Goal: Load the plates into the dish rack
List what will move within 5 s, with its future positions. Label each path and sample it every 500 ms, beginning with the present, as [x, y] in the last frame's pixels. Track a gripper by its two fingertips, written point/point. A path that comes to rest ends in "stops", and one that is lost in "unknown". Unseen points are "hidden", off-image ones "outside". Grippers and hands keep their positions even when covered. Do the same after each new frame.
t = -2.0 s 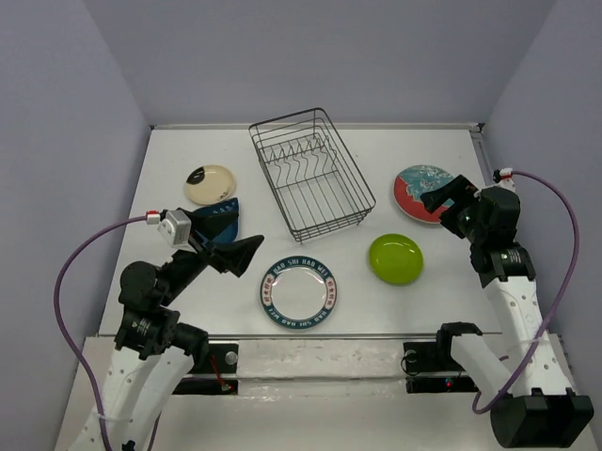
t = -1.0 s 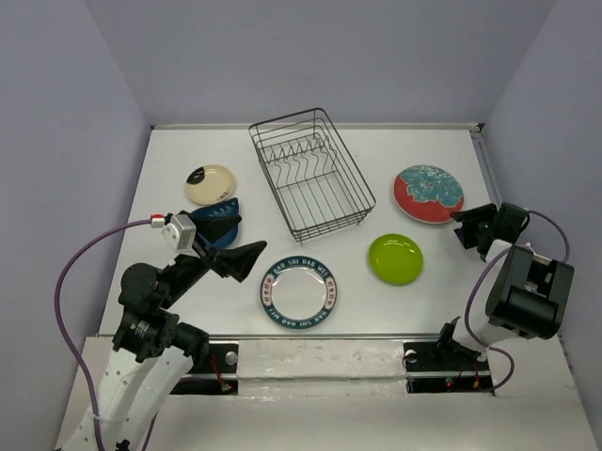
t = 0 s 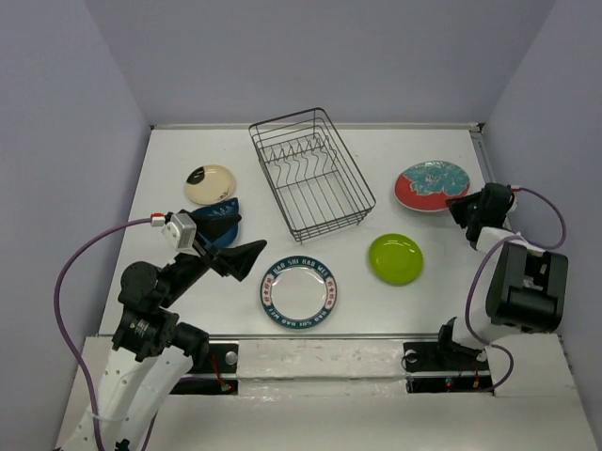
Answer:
red and teal floral plate: [433, 186] [412, 100] [340, 106] hidden [328, 115] [326, 131] [326, 138] stops
lime green plate: [395, 259] [395, 259] [395, 259] [395, 259] [395, 259] [395, 259] [395, 259] [395, 259] [395, 259] [392, 258] [406, 239]
robot's right gripper: [448, 200]/[448, 201] [434, 112]/[435, 113] [355, 103]/[357, 102] [348, 110]/[349, 110] [345, 113]/[346, 113] [340, 127]/[341, 127] [323, 129]/[349, 126] [402, 188]/[411, 191] [414, 246]/[426, 256] [409, 255]/[418, 263] [425, 246]/[425, 246]

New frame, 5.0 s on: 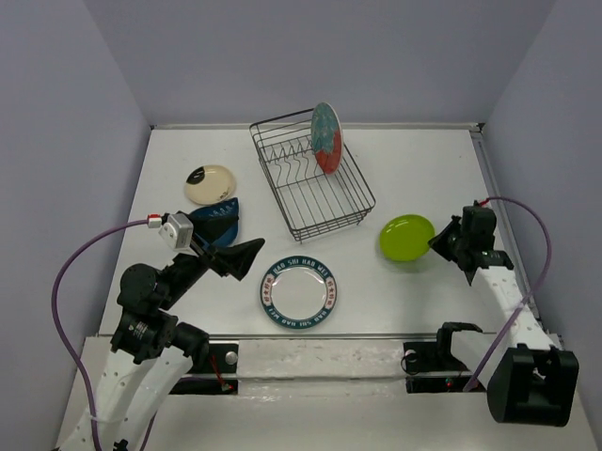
lime green plate: [406, 238] [351, 135] [327, 121] [317, 130] hidden [317, 151] stops
white plate with lettered teal rim: [298, 292] [298, 292] [298, 292] [298, 292] [298, 292] [298, 292] [298, 292] [298, 292] [303, 291] [313, 230] [308, 130]
robot's left gripper: [239, 215]/[263, 237] [236, 214]/[261, 234] [222, 211]/[251, 223] [222, 211]/[251, 223] [224, 211]/[253, 222] [226, 210]/[255, 219] [224, 207]/[253, 215] [226, 207]/[256, 215] [227, 207]/[256, 216] [220, 206]/[250, 214] [213, 207]/[244, 211]
robot's right gripper: [429, 241]/[429, 241] [387, 123]/[387, 123] [335, 116]/[335, 116] [332, 123]/[332, 123] [325, 138]/[332, 135] [334, 164]/[351, 161] [348, 289]/[360, 290] [329, 296]/[335, 299] [329, 301]/[329, 301] [345, 230]/[346, 230] [331, 132]/[331, 132]

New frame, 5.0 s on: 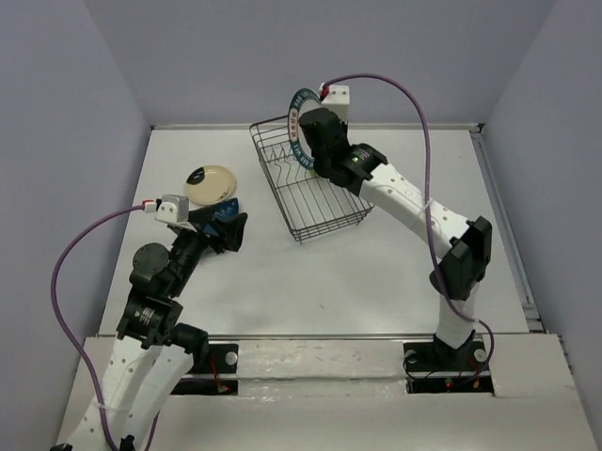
white plate with lettered teal rim: [308, 130] [308, 136] [309, 142] stops
dark blue leaf-shaped plate: [211, 228] [211, 228] [211, 228] [211, 228] [211, 228] [211, 228] [217, 225] [224, 216] [230, 204] [235, 192] [236, 191]
robot's left gripper: [214, 206]/[245, 211] [203, 207]/[234, 206] [202, 210]/[231, 204] [174, 225]/[198, 210] [175, 246]/[193, 234] [182, 247]/[191, 240] [193, 241]/[198, 237] [205, 242]/[205, 242] [204, 227]/[204, 227] [218, 218]/[218, 218] [228, 223]/[228, 223]
robot's right gripper: [331, 135]/[331, 135] [336, 131]/[336, 131] [322, 146]/[329, 145] [309, 155]/[327, 153] [310, 185]/[326, 182] [306, 187]/[322, 183] [296, 194]/[313, 188] [273, 219]/[294, 211] [258, 234]/[281, 227] [239, 218]/[263, 213] [246, 199]/[252, 198]

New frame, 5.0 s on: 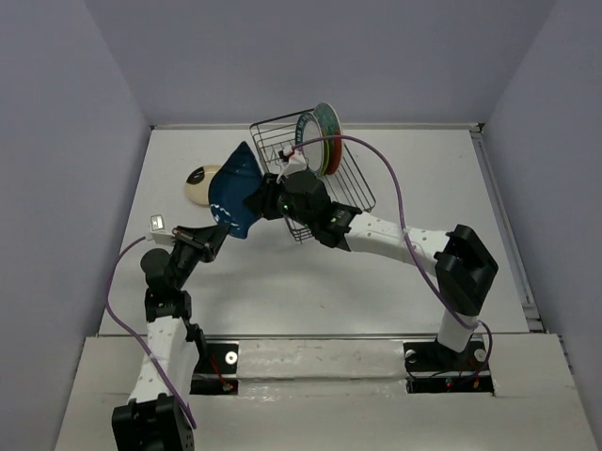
dark blue leaf-shaped plate: [236, 191] [272, 158] [299, 133] [300, 142] [299, 149] [298, 150] stops
cream plate with dark patch: [210, 185] [210, 185] [210, 185] [210, 185] [210, 185] [210, 185] [210, 185] [210, 185] [210, 185] [211, 184] [214, 172]
robot's left gripper: [228, 223]/[228, 223] [211, 201]/[230, 195] [223, 214]/[253, 217] [223, 215]/[254, 217] [223, 215]/[253, 217] [218, 215]/[249, 216] [209, 215]/[241, 213] [196, 209]/[215, 196] [185, 203]/[198, 187] [194, 195]/[197, 191] [191, 176]/[191, 176]
robot's right gripper: [246, 198]/[252, 198] [275, 163]/[282, 162] [306, 133]/[313, 131] [308, 137]/[315, 135] [306, 139]/[313, 137] [294, 139]/[308, 135] [294, 131]/[311, 127] [303, 162]/[323, 156] [302, 206]/[319, 199] [300, 211]/[316, 204] [291, 214]/[313, 205]

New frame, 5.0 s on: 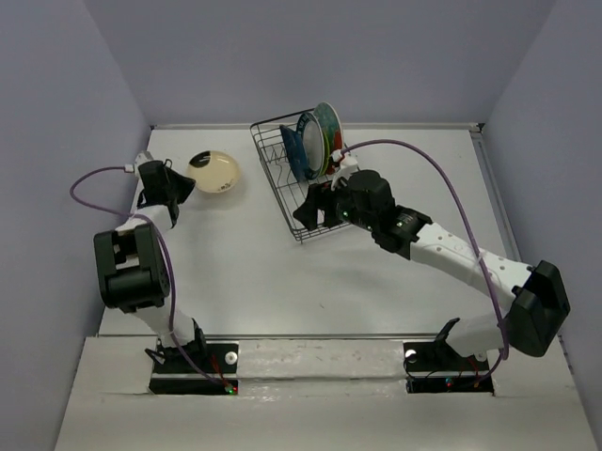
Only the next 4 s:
cream plate with dark patch: [214, 172] [259, 175] [270, 170] [278, 153] hidden hidden [279, 162] stops
robot's left gripper: [192, 179]/[192, 179] [227, 178]/[227, 178] [240, 201]/[241, 201] [215, 207]/[241, 208] [225, 212]/[251, 215] [225, 212]/[251, 215] [226, 212]/[251, 215] [224, 210]/[249, 213] [228, 212]/[251, 218]
robot's right gripper: [292, 214]/[313, 205] [280, 199]/[302, 189] [283, 195]/[283, 195] [293, 144]/[295, 144] [293, 133]/[294, 133] [289, 147]/[291, 147] [275, 150]/[296, 143] [325, 170]/[359, 162] [379, 218]/[410, 218]

